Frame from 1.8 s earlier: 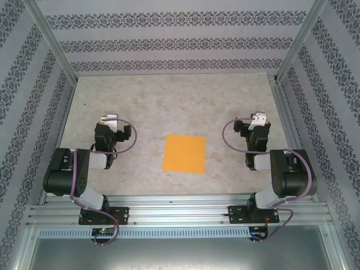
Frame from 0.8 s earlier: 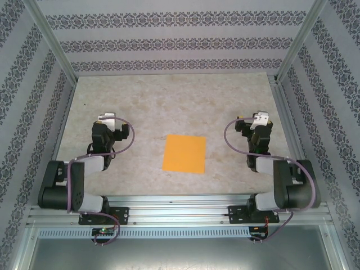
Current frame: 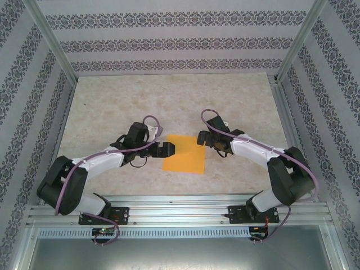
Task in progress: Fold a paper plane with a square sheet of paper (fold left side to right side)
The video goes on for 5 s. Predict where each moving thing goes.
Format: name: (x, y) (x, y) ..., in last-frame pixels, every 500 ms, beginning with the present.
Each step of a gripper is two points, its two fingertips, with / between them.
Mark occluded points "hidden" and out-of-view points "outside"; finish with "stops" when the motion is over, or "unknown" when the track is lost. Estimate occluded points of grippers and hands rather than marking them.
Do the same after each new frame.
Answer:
orange paper sheet: (184, 154) (186, 153) (183, 151) (183, 148) (193, 135) (195, 121) (187, 119) (189, 129) (181, 149) (182, 152) (185, 151)
robot's left gripper: (163, 150)/(175, 150) (173, 157)/(185, 156) (173, 157)/(185, 156) (172, 156)/(185, 155) (153, 132)/(165, 130) (159, 120)/(166, 121) (173, 120)/(175, 124) (171, 127)/(171, 127) (165, 150)/(165, 150) (167, 150)/(173, 148) (177, 146)/(183, 143)
robot's right gripper: (202, 139)/(221, 144) (191, 146)/(210, 151) (183, 147)/(198, 152) (183, 147)/(191, 149) (193, 137)/(197, 139) (201, 119)/(201, 117) (198, 119)/(196, 117) (202, 116)/(208, 115) (203, 133)/(214, 135) (199, 139)/(210, 142) (195, 137)/(203, 143)

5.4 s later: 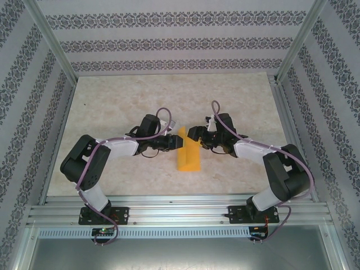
robot's left gripper: (181, 147)/(185, 145) (182, 147)/(186, 146) (172, 147)/(183, 147) (174, 153)/(187, 155) stops
robot's right gripper: (186, 135)/(193, 140) (184, 138)/(185, 138) (192, 139)/(192, 139) (196, 140)/(198, 141) (204, 140)/(208, 142) (205, 143)/(209, 145) (205, 144)/(209, 146) (204, 144)/(208, 146) (204, 144)/(207, 146) (203, 145)/(207, 147) (201, 146)/(203, 147)

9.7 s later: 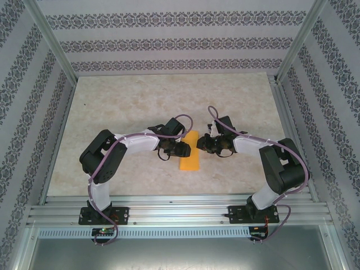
robot's left gripper: (180, 154)/(188, 155) (180, 155)/(188, 156) (180, 155)/(187, 155) (179, 155)/(188, 155) (179, 155)/(187, 155) (179, 155)/(187, 155) (179, 154)/(188, 155) (177, 140)/(185, 140) (183, 149)/(190, 148) (179, 151)/(185, 151) (177, 150)/(183, 150)

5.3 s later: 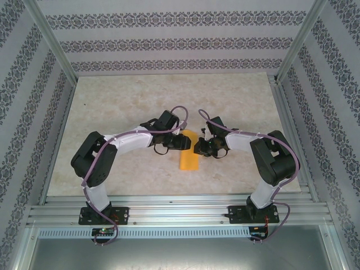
robot's left gripper: (184, 147)/(190, 147) (184, 151)/(190, 151) (182, 153)/(187, 154) (182, 153)/(187, 154) (182, 154)/(187, 154) (181, 160)/(186, 161) (184, 165)/(189, 168) (188, 172)/(193, 175) (190, 178)/(195, 182) (185, 154)/(190, 156) (189, 162)/(194, 163)
robot's right gripper: (195, 153)/(196, 153) (195, 153)/(196, 153) (195, 152)/(196, 153) (190, 135)/(191, 136) (187, 140)/(188, 141) stops

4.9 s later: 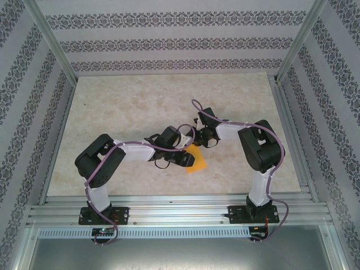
robot's left gripper: (189, 162)/(194, 164) (189, 163)/(195, 165) (189, 163)/(194, 164) (189, 162)/(195, 164) (190, 157)/(196, 158) (188, 155)/(194, 155) (186, 155)/(192, 156) (184, 146)/(191, 147) (184, 140)/(191, 140) (183, 136)/(190, 136) (167, 126)/(176, 125)
robot's right gripper: (186, 142)/(187, 143) (192, 135)/(196, 136) (205, 154)/(206, 155) (199, 164)/(200, 164) (201, 165)/(202, 166) stops

